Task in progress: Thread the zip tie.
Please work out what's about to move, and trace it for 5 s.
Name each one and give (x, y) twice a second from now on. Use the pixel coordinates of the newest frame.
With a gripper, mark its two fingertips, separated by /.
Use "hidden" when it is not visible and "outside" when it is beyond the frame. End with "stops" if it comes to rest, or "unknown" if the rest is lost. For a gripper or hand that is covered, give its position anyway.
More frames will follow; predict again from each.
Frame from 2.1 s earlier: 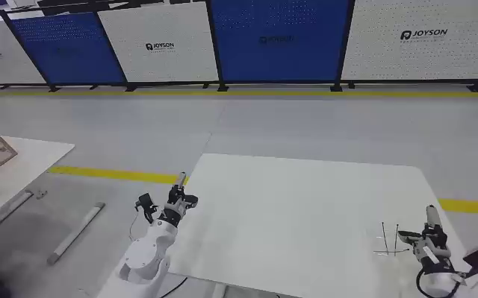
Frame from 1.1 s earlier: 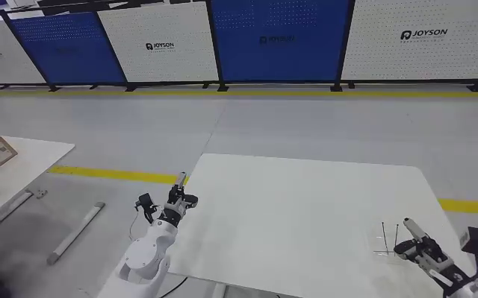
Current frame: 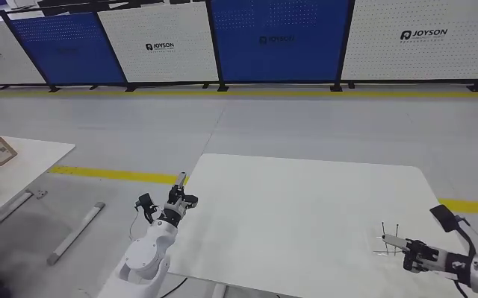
robot's right gripper: (384, 237)/(404, 259) (394, 236)/(418, 258) (401, 249)/(435, 267) (402, 247)/(435, 265) (386, 235)/(425, 255) (386, 231)/(425, 253) (389, 232)/(430, 257) (394, 240)/(428, 258) (401, 245)/(416, 253) (402, 246)/(412, 251) (402, 245)/(411, 250)

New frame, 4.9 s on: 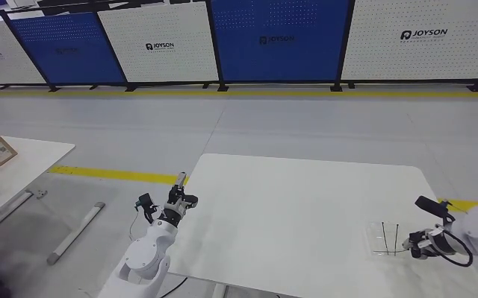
black zip tie: (391, 251) (391, 251) (393, 249) (395, 243) (398, 237) (373, 230) (365, 231) (336, 224) (319, 216) (307, 208) (298, 202)
robot's right gripper: (401, 245)/(412, 250) (404, 246)/(409, 248) (409, 245)/(409, 245) (418, 244)/(418, 244) (417, 240)/(417, 240) (393, 222)/(393, 222) (380, 225)/(380, 225) (350, 219)/(350, 219) (333, 215)/(333, 215) (316, 205)/(316, 205) (310, 196)/(311, 196)

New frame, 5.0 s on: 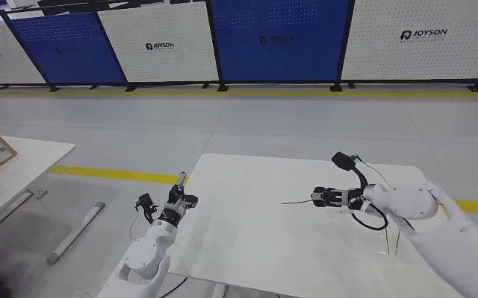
black zip tie: (298, 202) (297, 189) (297, 193) (293, 191) (289, 189) (280, 189) (278, 187) (275, 186) (271, 187) (269, 188) (268, 190)
robot's right gripper: (310, 196)/(311, 196) (309, 184)/(309, 184) (309, 186)/(309, 186) (303, 180)/(303, 179) (299, 181)/(299, 181) (289, 182)/(289, 181) (290, 180)/(290, 179) (280, 179)/(280, 178) (281, 179)/(281, 178) (273, 185)/(273, 184) (274, 185)/(274, 185)

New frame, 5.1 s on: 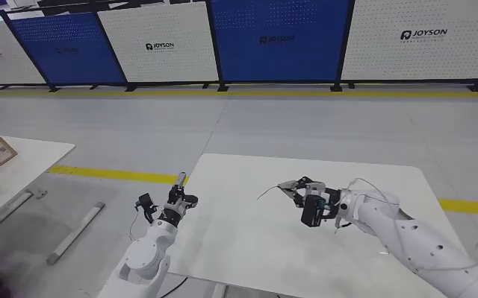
black zip tie: (268, 190) (270, 193) (270, 193) (264, 194) (257, 195) (253, 196) (251, 195) stops
robot's left gripper: (192, 195)/(183, 170) (192, 195)/(183, 170) (212, 212)/(212, 182) (219, 222)/(220, 191) (233, 226)/(223, 188) (236, 225)/(226, 186) (248, 222)/(236, 182) (248, 209)/(234, 170) (248, 209)/(233, 170) (255, 214)/(237, 174) (256, 209)/(235, 170)
robot's right gripper: (277, 185)/(277, 184) (279, 188)/(279, 187) (279, 188)/(279, 187) (275, 186)/(275, 186) (261, 190)/(261, 189) (257, 187)/(257, 186) (255, 188)/(255, 188) stops

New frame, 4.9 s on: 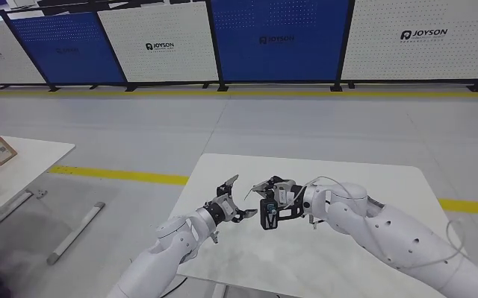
black zip tie: (249, 192) (249, 192) (249, 192) (249, 192) (248, 191) (242, 185) (237, 184) (233, 185) (233, 189) (234, 192) (236, 193)
robot's left gripper: (256, 211)/(236, 172) (257, 204)/(242, 176) (258, 199)/(247, 180) (256, 193)/(249, 182) (253, 188)/(253, 188) (247, 183)/(247, 183) (239, 183)/(239, 183) (236, 181)/(236, 181) (239, 188)/(239, 188) (237, 188)/(237, 188) (241, 188)/(241, 188)
robot's right gripper: (253, 186)/(253, 185) (253, 186)/(253, 185) (253, 186)/(253, 185) (253, 186)/(253, 185) (253, 186)/(253, 185) (257, 207)/(258, 173) (275, 209)/(295, 166) (275, 208)/(297, 166) (277, 198)/(299, 177) (281, 196)/(299, 187) (280, 207)/(296, 203)

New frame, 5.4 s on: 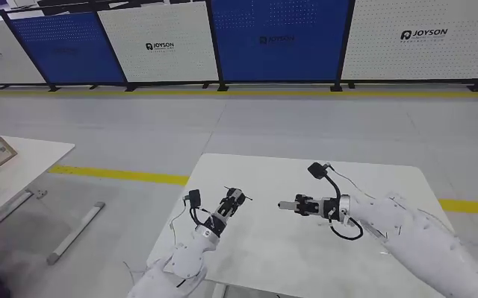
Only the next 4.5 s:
black zip tie: (238, 193) (241, 197) (245, 204) (247, 201) (253, 196) (255, 198) (256, 199) (259, 201) stops
robot's left gripper: (241, 188)/(241, 188) (244, 191)/(244, 191) (248, 200)/(248, 200) (251, 196)/(251, 196) (256, 192)/(256, 192) (256, 191)/(256, 191) (259, 195)/(259, 194) (261, 197)/(261, 196) stops
robot's right gripper: (279, 205)/(294, 204) (276, 216)/(286, 217) (280, 209)/(287, 216) (278, 210)/(285, 217) (280, 208)/(281, 220) (277, 202)/(276, 218) (277, 201)/(276, 216) (271, 206)/(272, 213) (271, 206)/(272, 213) (270, 210)/(270, 210)

